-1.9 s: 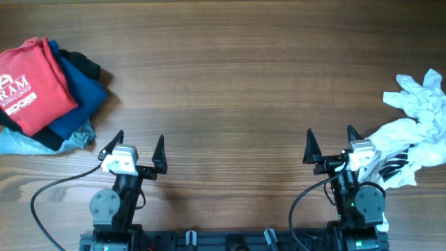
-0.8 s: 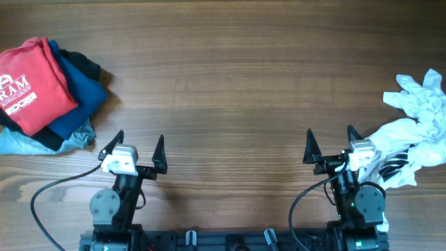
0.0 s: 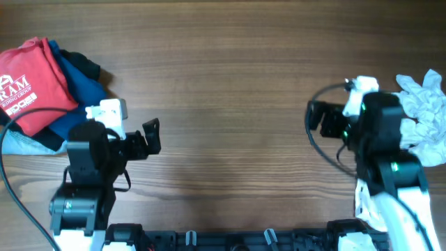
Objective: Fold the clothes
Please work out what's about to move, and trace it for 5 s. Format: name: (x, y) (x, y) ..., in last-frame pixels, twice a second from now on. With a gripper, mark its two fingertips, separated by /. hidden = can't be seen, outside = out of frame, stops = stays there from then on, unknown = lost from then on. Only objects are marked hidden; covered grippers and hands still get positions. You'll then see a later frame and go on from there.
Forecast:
white Puma T-shirt: (407, 141) (407, 141) (369, 136) (289, 108) (289, 108) (289, 108) (274, 111) (237, 119) (235, 120) (238, 110) (238, 110)
robot's left gripper: (119, 124)/(157, 122) (120, 124)/(157, 122) (120, 124)/(157, 122) (121, 124)/(158, 121) (187, 146)/(212, 138) (244, 164)/(260, 154) (224, 160)/(224, 160) (147, 150)/(147, 150) stops
robot's right gripper: (311, 102)/(347, 106) (366, 131)/(390, 147) (310, 105)/(311, 105) (257, 72)/(288, 70) (316, 91)/(350, 101) (316, 96)/(349, 106) (315, 106)/(349, 116) (311, 134)/(341, 144) (303, 151)/(304, 151) (332, 70)/(347, 76) (321, 115)/(339, 121)

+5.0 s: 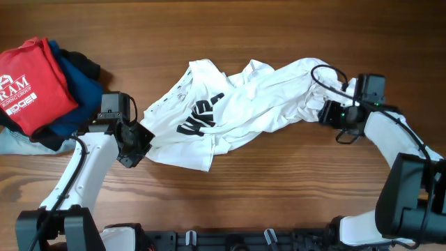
white Puma T-shirt: (238, 110) (246, 110) (248, 111) stops
robot's left gripper: (147, 150)/(147, 150) (144, 145)/(144, 145) (135, 144)/(135, 144) stops
robot's right gripper: (321, 115)/(339, 121) (361, 82)/(361, 82) (378, 127)/(379, 127) (361, 120)/(372, 128) (357, 128)/(367, 136) (343, 119)/(343, 120) (359, 102)/(359, 102) (360, 120)/(371, 130) (352, 120)/(364, 131) (351, 114)/(363, 125) (349, 120)/(362, 130)

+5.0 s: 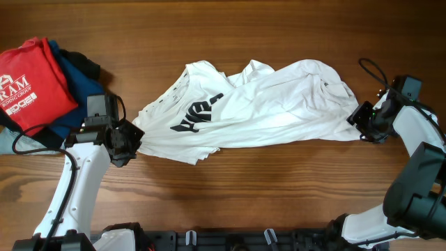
white Puma T-shirt: (249, 112) (249, 112) (249, 112) (249, 112) (249, 112) (249, 112) (245, 114) (224, 122) (203, 130) (195, 135) (195, 135)
robot's left gripper: (135, 144)/(136, 144) (136, 145)/(136, 145) (136, 145)/(136, 145) (129, 154)/(142, 137) (138, 169)/(147, 157) (141, 155)/(149, 144) (145, 143)/(145, 142) (114, 94)/(114, 94) (87, 57)/(87, 57) (109, 80)/(110, 80) (107, 82)/(107, 82)
robot's right gripper: (349, 120)/(362, 130) (353, 123)/(358, 126) (352, 125)/(353, 125) (364, 134)/(364, 135) (366, 133)/(366, 133) (366, 133)/(366, 133) (366, 133)/(366, 133) (402, 87)/(402, 87) outside (323, 108)/(338, 112) (256, 162)/(268, 162)

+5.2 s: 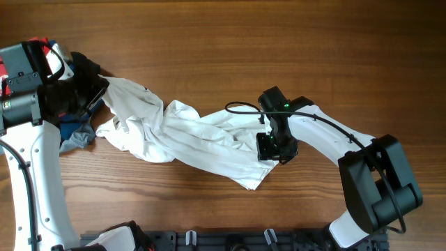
white Puma T-shirt: (195, 135) (195, 135) (197, 127) (198, 123) (195, 128) (192, 133) (193, 133) (199, 128) (212, 118) (223, 106) (229, 71)
robot's left gripper: (107, 82)/(107, 82) (107, 82)/(107, 82) (107, 83)/(107, 83) (64, 71)/(64, 71) (96, 88)/(96, 88) (101, 92)/(101, 92) (101, 92)/(101, 92) (102, 93)/(102, 93) (102, 92)/(102, 92) (59, 67)/(59, 67) outside
robot's right gripper: (260, 160)/(273, 159) (262, 162)/(269, 161) (264, 135)/(264, 135) (400, 42)/(401, 42) (303, 103)/(317, 104) (281, 125)/(297, 128) (294, 128)/(298, 129) (297, 126)/(298, 126) (326, 72)/(327, 72) (403, 45)/(404, 45) outside

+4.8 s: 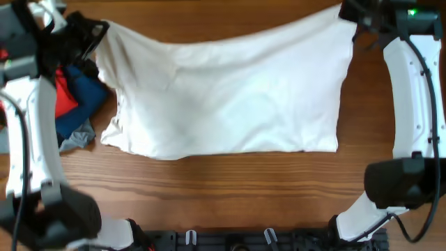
white Puma T-shirt: (229, 94) (229, 24) (223, 60) (220, 74) (222, 83) (227, 96) (231, 104) (232, 104) (232, 104) (233, 112) (235, 108)
robot's left gripper: (108, 23)/(108, 23) (81, 11)/(81, 11) (107, 56)/(107, 56) (107, 58)/(107, 58) (116, 90)/(116, 90) (117, 158)/(117, 158) (122, 161)/(122, 161) (121, 159)/(122, 159) (121, 159)/(121, 159) (109, 145)/(109, 145) (123, 115)/(123, 115)
robot's right gripper: outside outside (381, 57)/(381, 57) (299, 109)/(299, 109) (314, 126)/(315, 126) (358, 156)/(358, 156) (354, 147)/(364, 153) (348, 148)/(364, 164) (355, 152)/(355, 153) (380, 150)/(380, 150) (361, 127)/(361, 128)

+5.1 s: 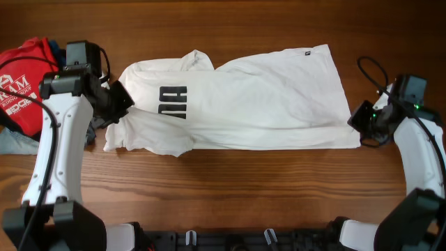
robot's left gripper: (124, 112)/(124, 112) (117, 114)/(117, 114) (116, 110)/(116, 110) (134, 117)/(154, 106) (164, 128)/(183, 125) (180, 127)/(192, 128) (182, 133)/(192, 133) (177, 106)/(177, 106) (176, 91)/(176, 91) (153, 99)/(168, 97) (144, 122)/(154, 118)
robot's right gripper: (355, 122)/(355, 122) (348, 105)/(349, 105) (351, 92)/(351, 92) (340, 99)/(340, 99) (345, 93)/(346, 93) (344, 97)/(344, 97) (344, 97)/(344, 97) (345, 94)/(345, 95) (348, 80)/(350, 81) (340, 93)/(354, 104) (334, 103)/(347, 111)

